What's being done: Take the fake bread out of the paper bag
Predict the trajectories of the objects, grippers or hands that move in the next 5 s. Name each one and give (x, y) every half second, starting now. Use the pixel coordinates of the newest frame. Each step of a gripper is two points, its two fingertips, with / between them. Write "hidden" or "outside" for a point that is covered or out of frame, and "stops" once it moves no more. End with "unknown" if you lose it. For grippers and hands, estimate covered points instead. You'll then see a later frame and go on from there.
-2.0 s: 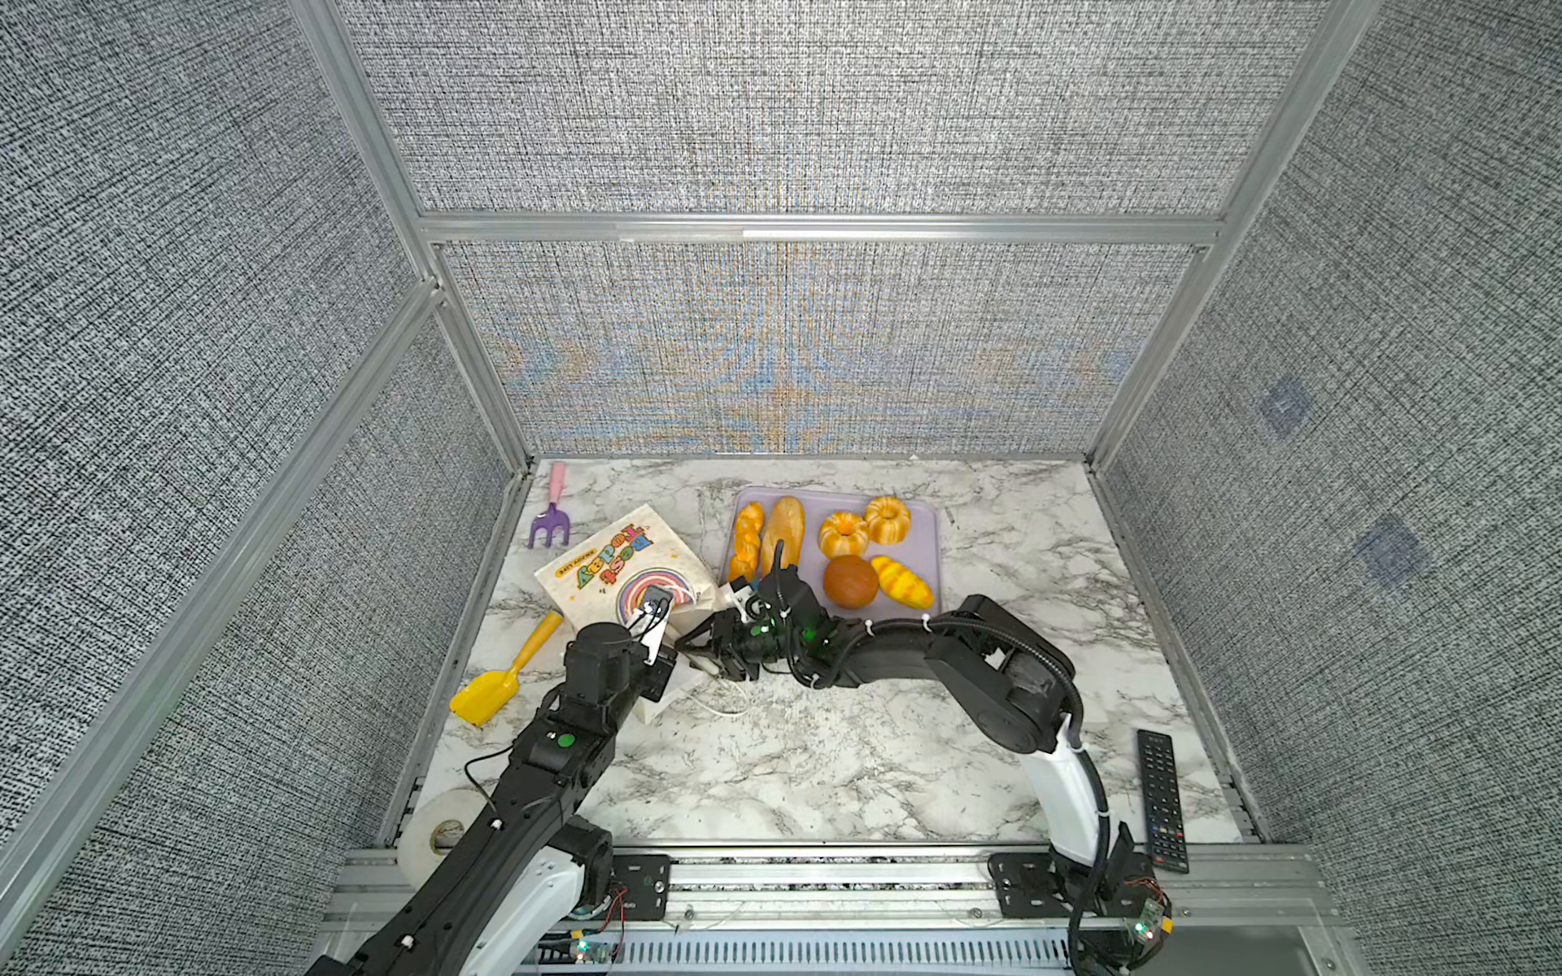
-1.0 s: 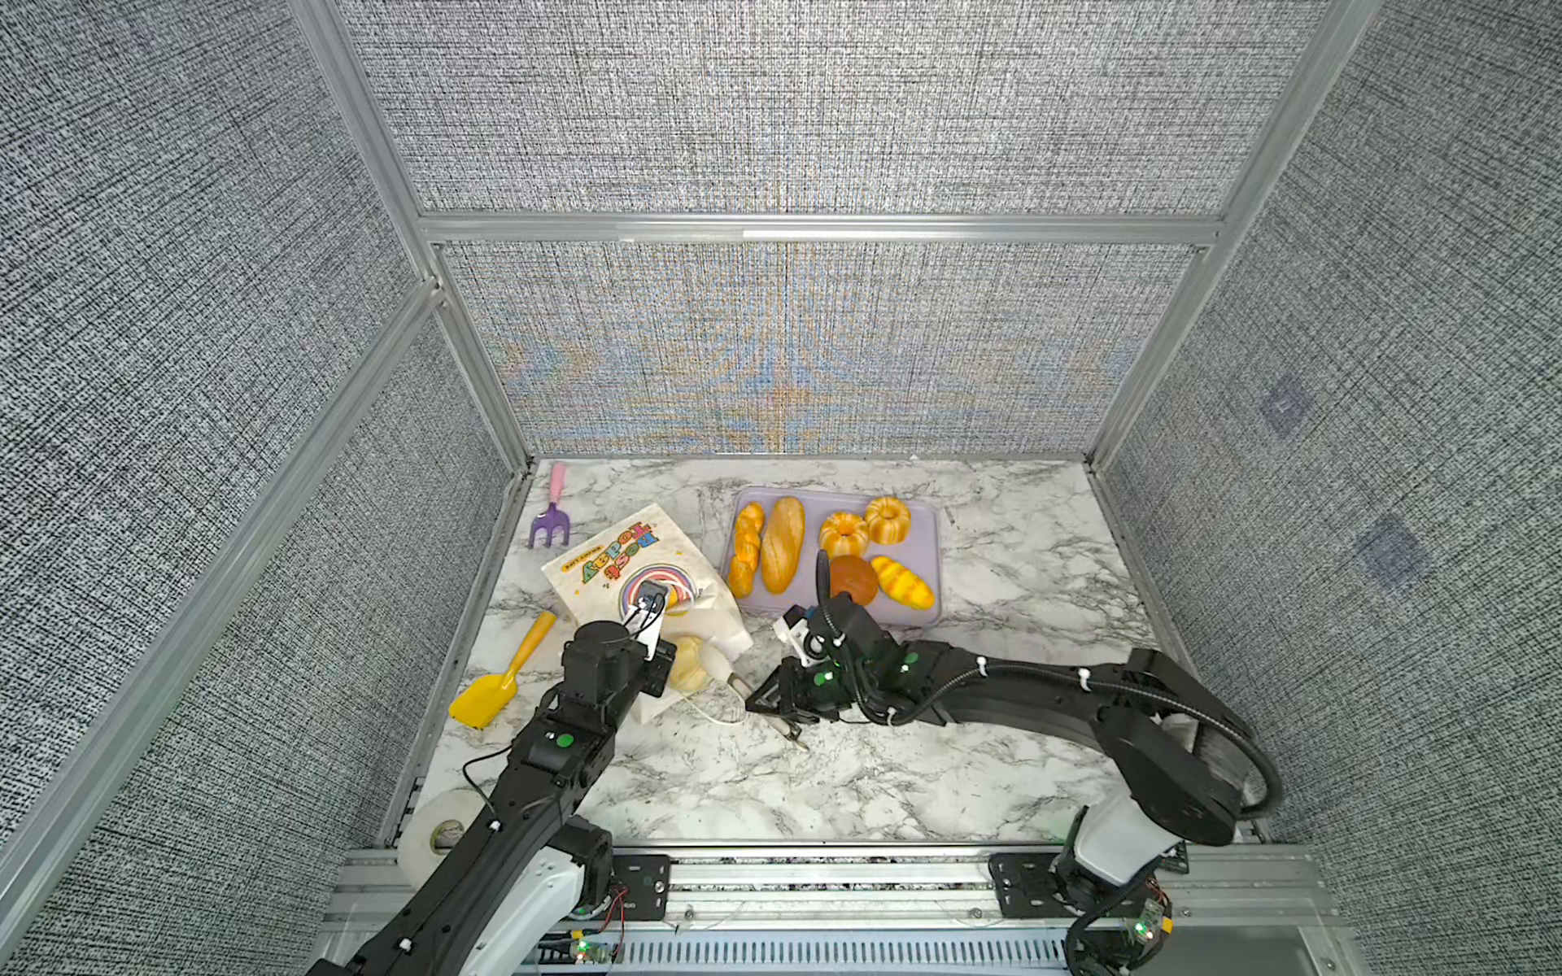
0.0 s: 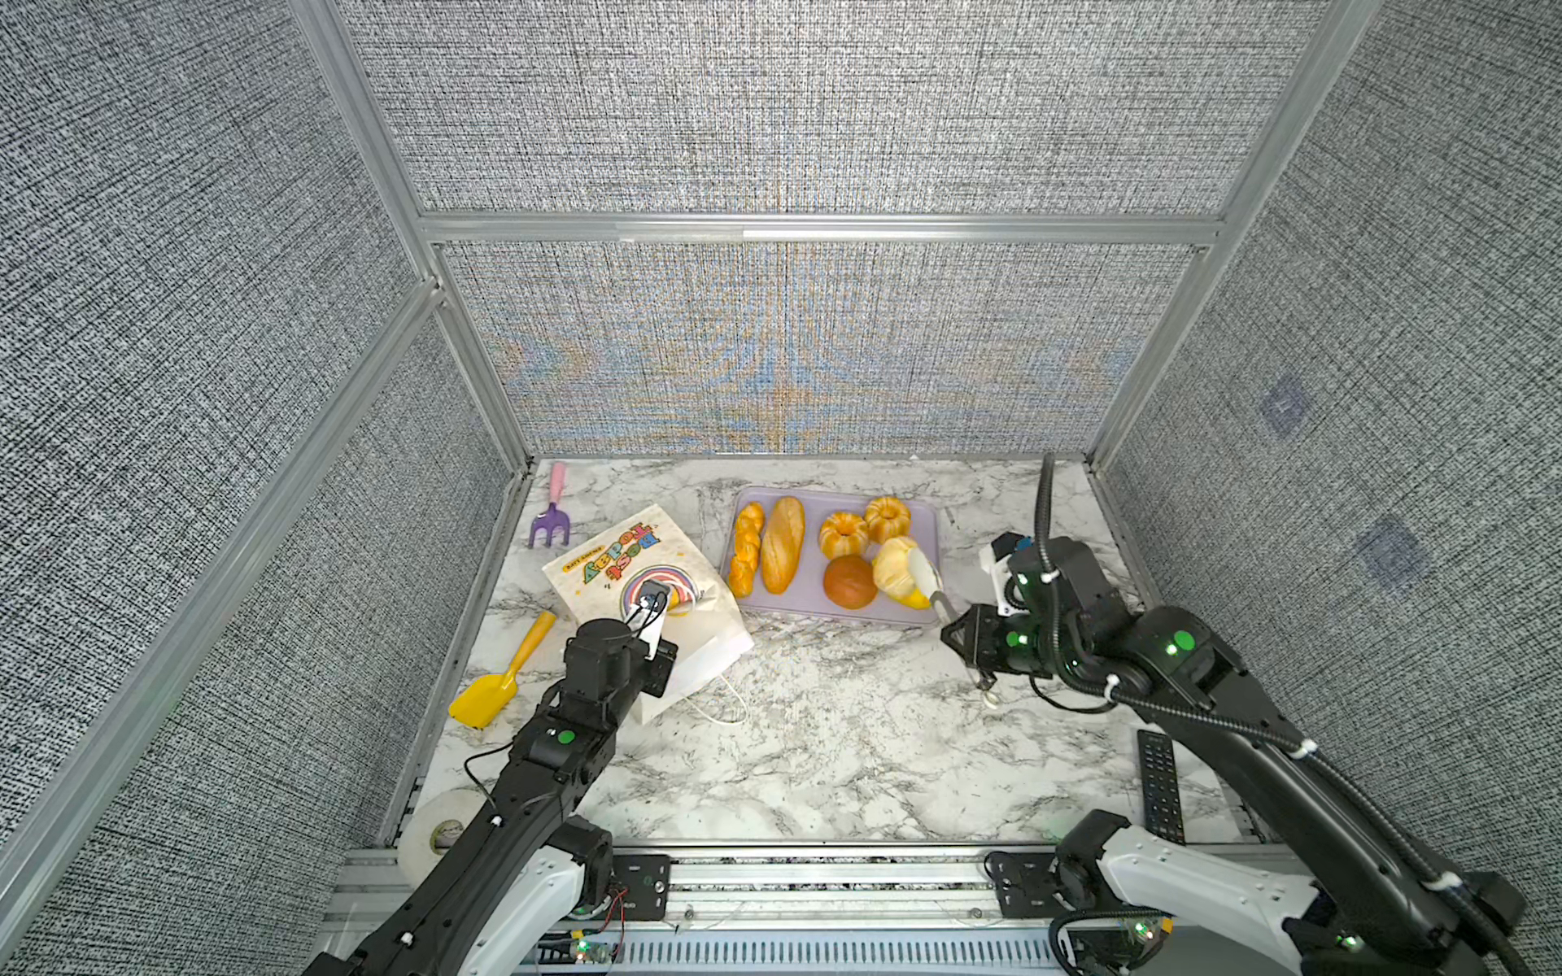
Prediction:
small pale round roll: (898, 569) (937, 539) hidden hidden hidden hidden hidden (896, 576) (896, 576) (904, 571) (909, 569)
yellow croissant: (903, 581) (903, 581) (899, 581) (871, 587) stops
brown round bun: (849, 581) (849, 581) (849, 581) (822, 583) stops
right gripper: (901, 566)/(913, 551) (928, 537)/(947, 529) (891, 541)/(912, 534) (866, 548)/(890, 538) (867, 547)/(892, 537) (864, 547)/(888, 537) (869, 547)/(893, 539) (876, 554)/(899, 547) (879, 571)/(910, 559) (866, 579)/(904, 565) (808, 626)/(835, 613)

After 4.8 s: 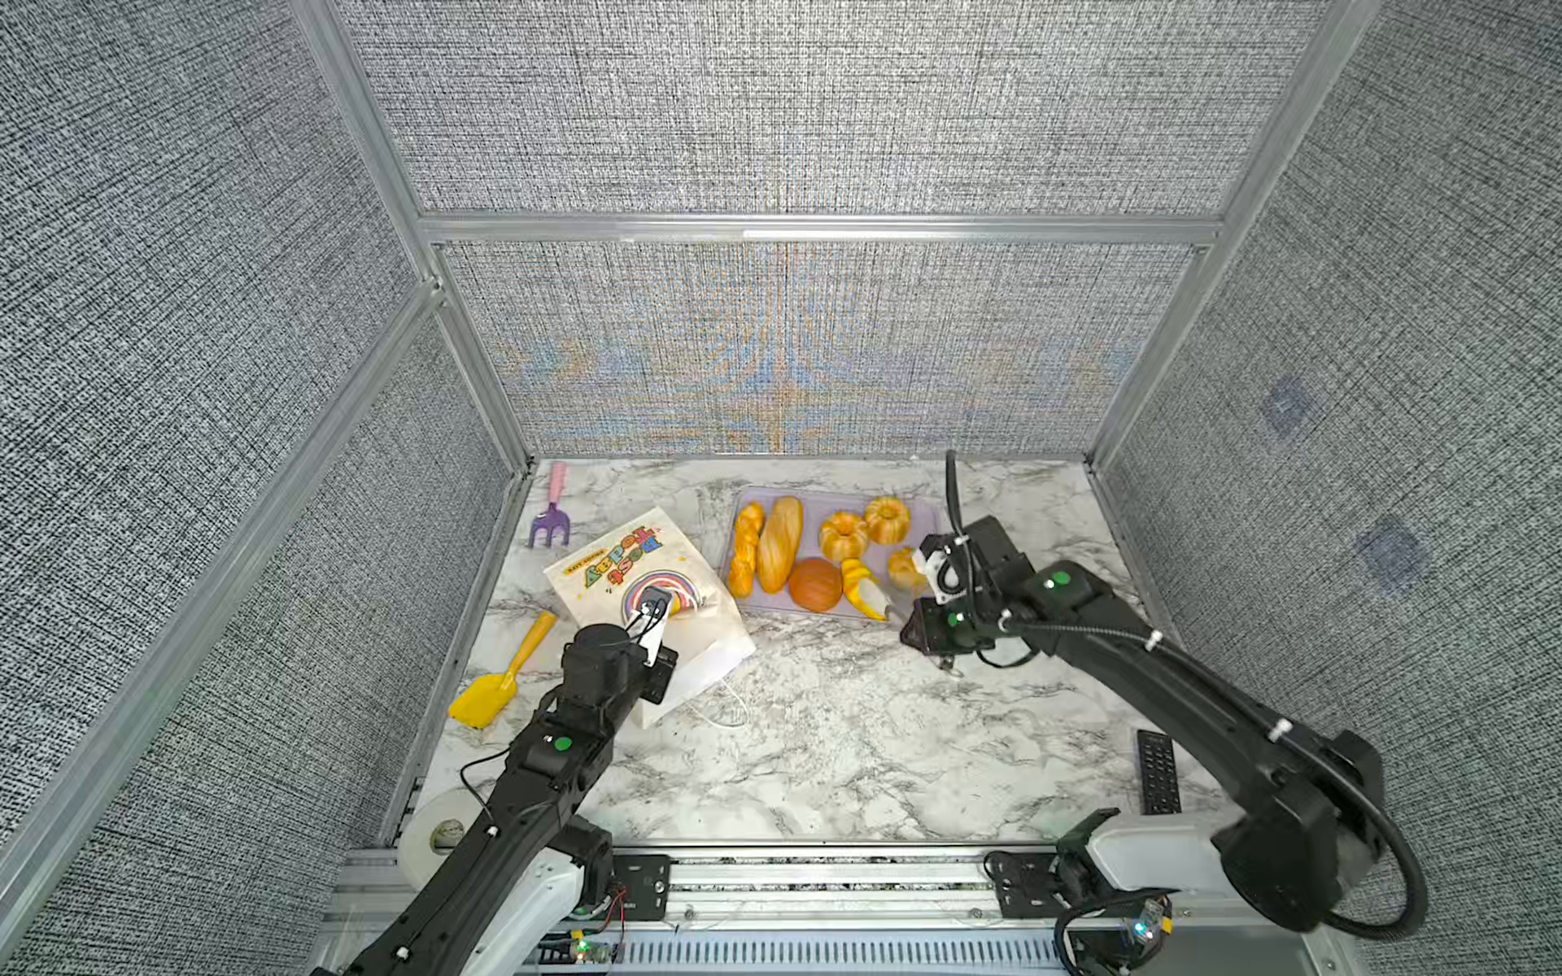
white printed paper bag: (649, 608) (649, 608) (647, 606) (642, 603) (642, 603) (643, 603) (644, 603) (656, 602) (676, 584) (694, 542) (657, 491)
yellow croissant: hidden hidden hidden hidden hidden hidden (732, 676) (760, 667) (813, 629) (870, 561) (912, 534)
left gripper: (669, 644)/(674, 651) (671, 644)/(676, 651) (670, 644)/(674, 651) (671, 644)/(676, 651) (671, 644)/(676, 651) (669, 644)/(674, 651) (665, 644)/(670, 651) (662, 645)/(666, 653) (658, 617)/(663, 625) (654, 544)/(659, 551) (606, 471)/(611, 478)
right gripper: (859, 583)/(901, 569) (749, 676)/(759, 664) (692, 634)/(701, 620) (656, 600)/(671, 583) (641, 599)/(656, 579) (675, 630)/(686, 613) (722, 669)/(732, 654) (777, 681)/(786, 667) (835, 647)/(845, 634) (890, 580)/(902, 570) (927, 548)/(940, 541)

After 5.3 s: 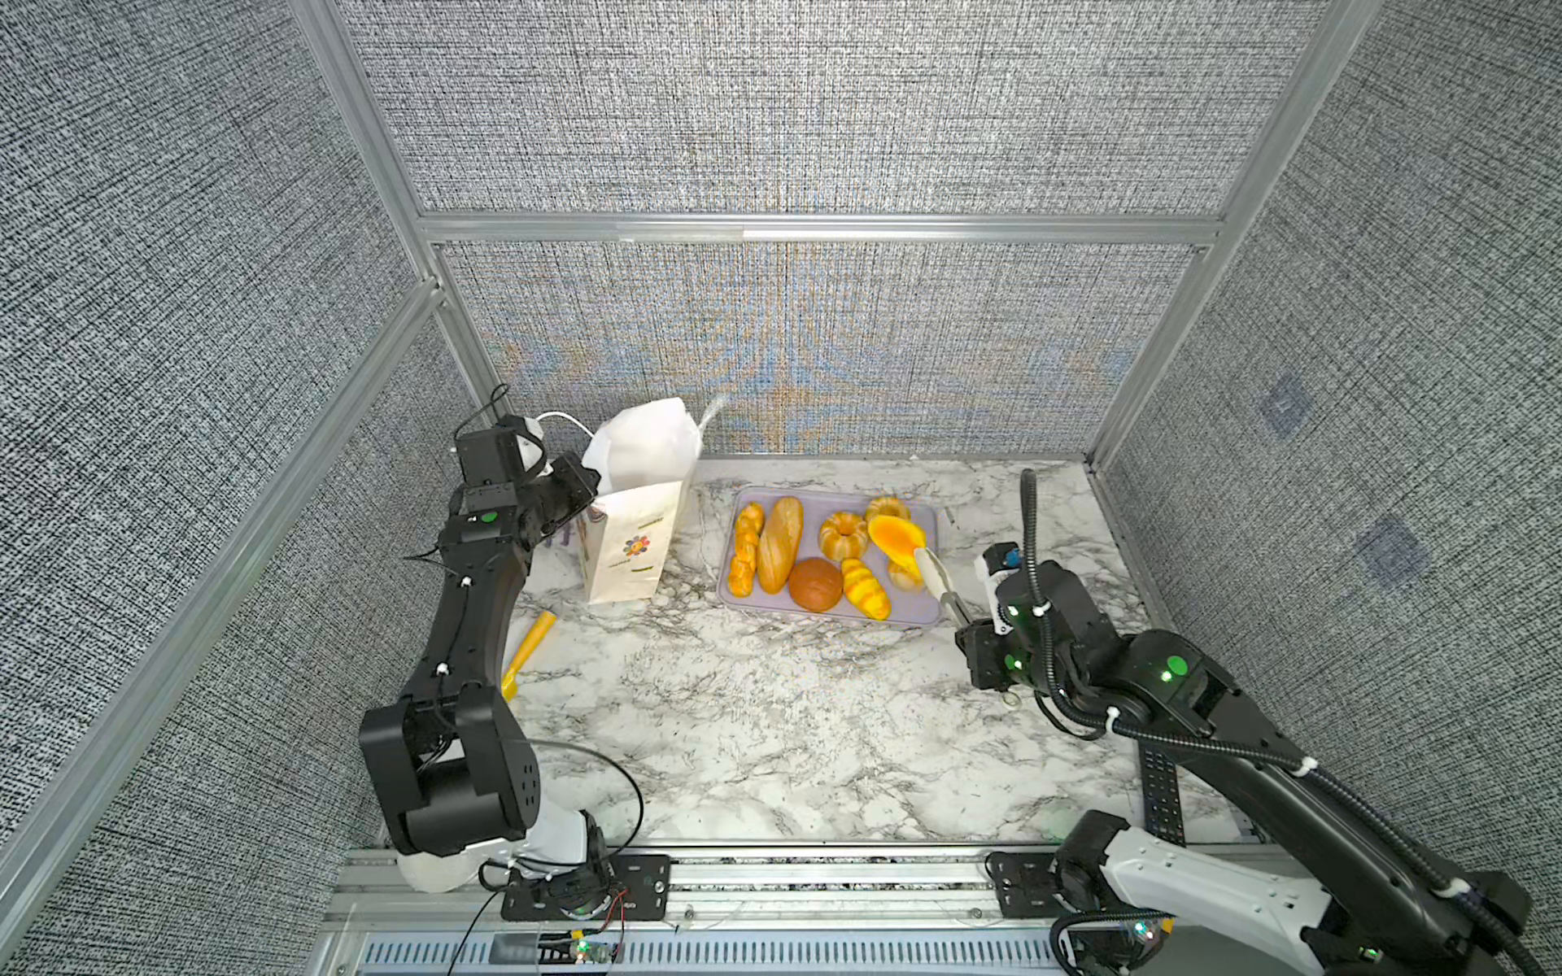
white printed paper bag: (639, 498) (671, 464) stops
left gripper: (593, 471)/(598, 478) (608, 451)/(613, 456) (603, 447)/(608, 451) (587, 426)/(609, 436) (583, 462)/(613, 467) (588, 535)/(624, 530) (596, 602)/(647, 597) (608, 620)/(659, 615) stops
right gripper: (913, 556)/(925, 549) (903, 573)/(915, 566) (903, 576)/(915, 569) (908, 581)/(920, 574) (905, 578)/(917, 570) (894, 571)/(907, 564) (877, 571)/(893, 564) (878, 566)/(894, 558) (892, 559)/(905, 550) stops

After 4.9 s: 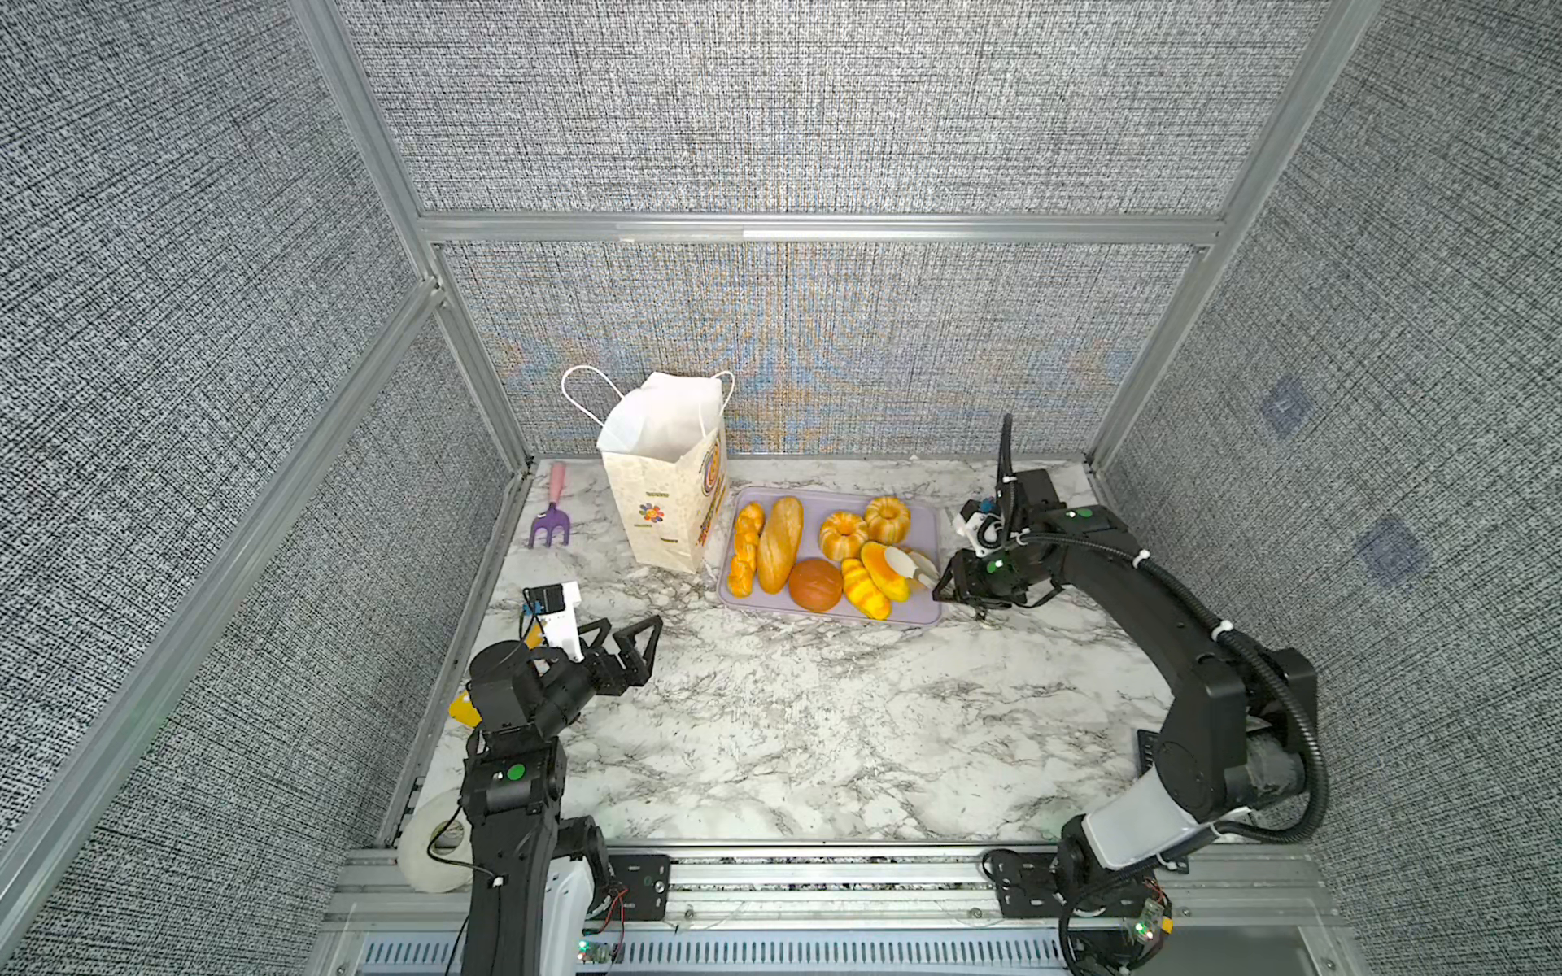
right gripper: (886, 554)/(905, 547) (886, 549)/(900, 540) (889, 536)/(904, 529) (837, 539)/(856, 531) (810, 548)/(830, 538) (844, 551)/(865, 541) (859, 560)/(876, 552) (879, 573)/(893, 564) (883, 552)/(898, 544) (865, 536)/(879, 529) (836, 539)/(849, 531)

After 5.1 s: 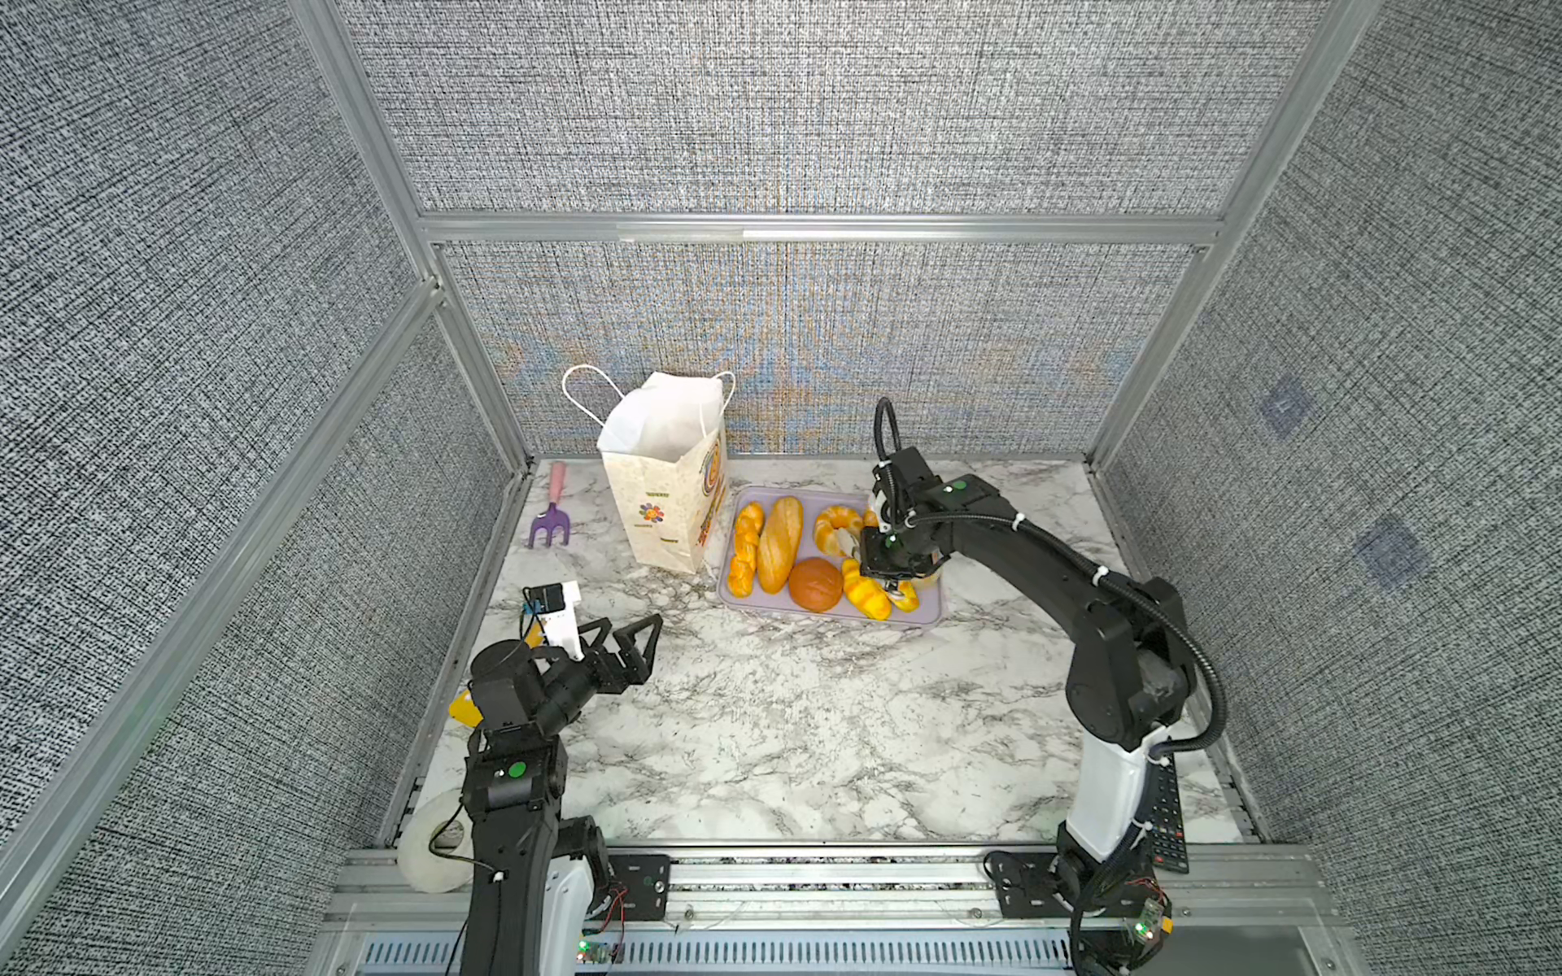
brown round bun: (815, 583) (815, 583) (815, 583) (817, 574) (821, 556) stops
right gripper: (832, 539)/(844, 532) (825, 560)/(836, 553) (818, 581)/(829, 573) (817, 581)/(826, 574) (819, 563)/(829, 556) (834, 548)/(846, 541) (884, 564)/(898, 555) (889, 563)/(904, 555) (863, 559)/(883, 549) (868, 550)/(886, 544) (873, 549)/(890, 544)

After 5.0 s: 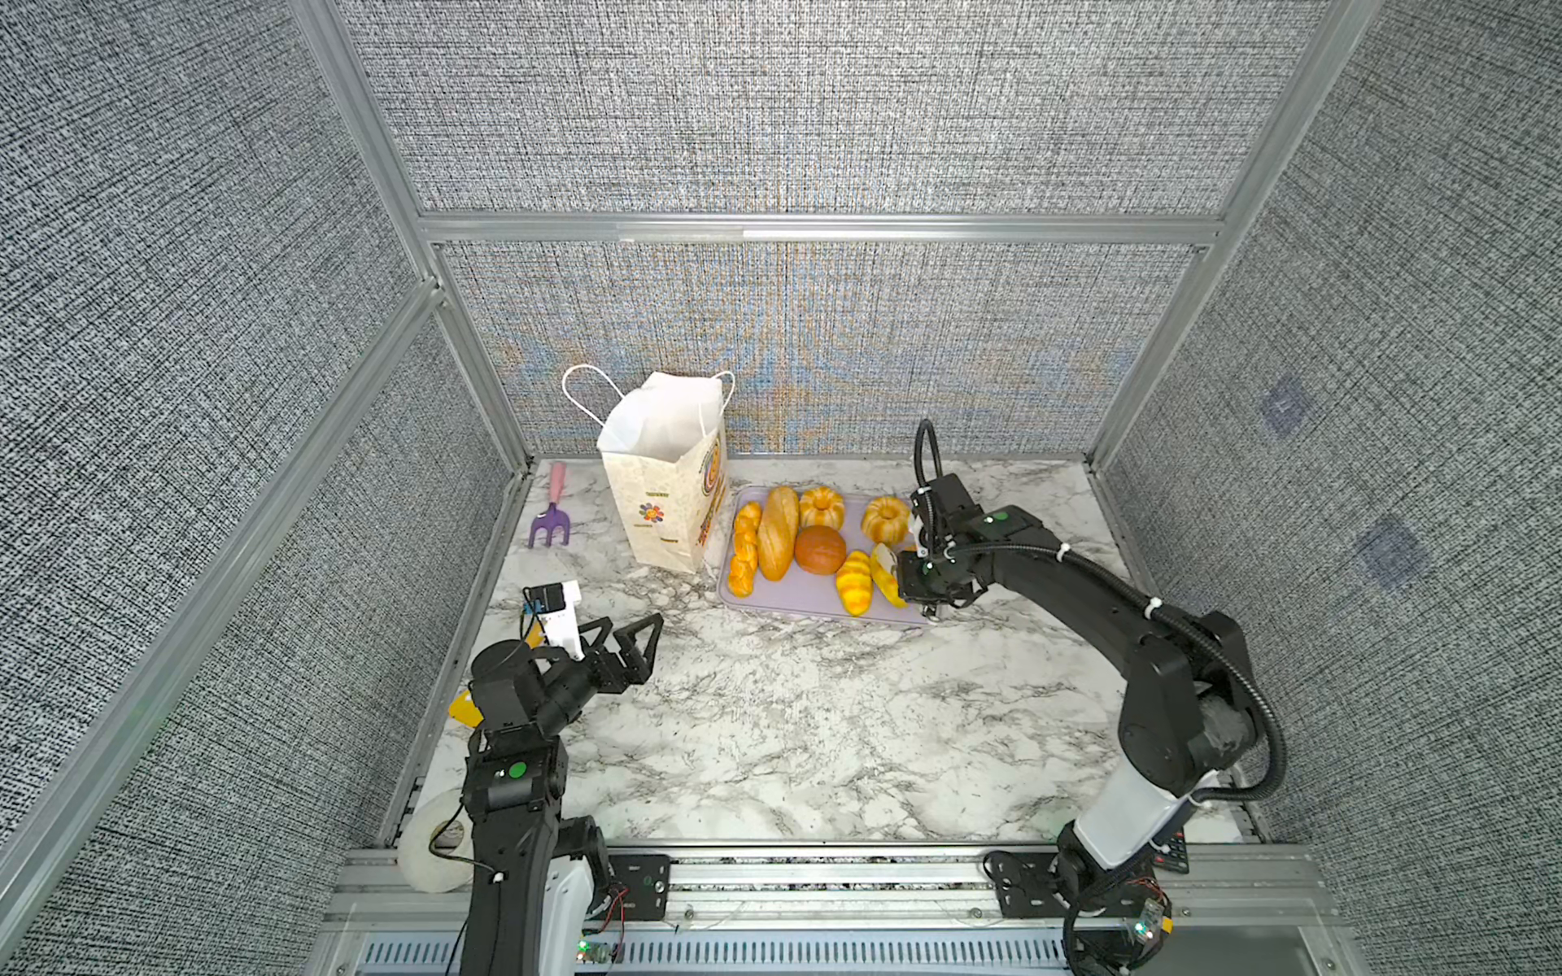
small pale round roll: hidden (917, 569) (915, 569) (915, 566) (915, 557) (909, 544) stops
right gripper: (874, 549)/(891, 544) (882, 559)/(903, 553) (903, 553)/(927, 550) (911, 561)/(934, 551) (912, 570)/(938, 550) (916, 564)/(941, 540) (945, 542)/(967, 529) (953, 525)/(993, 515) (953, 521)/(1002, 517) stops

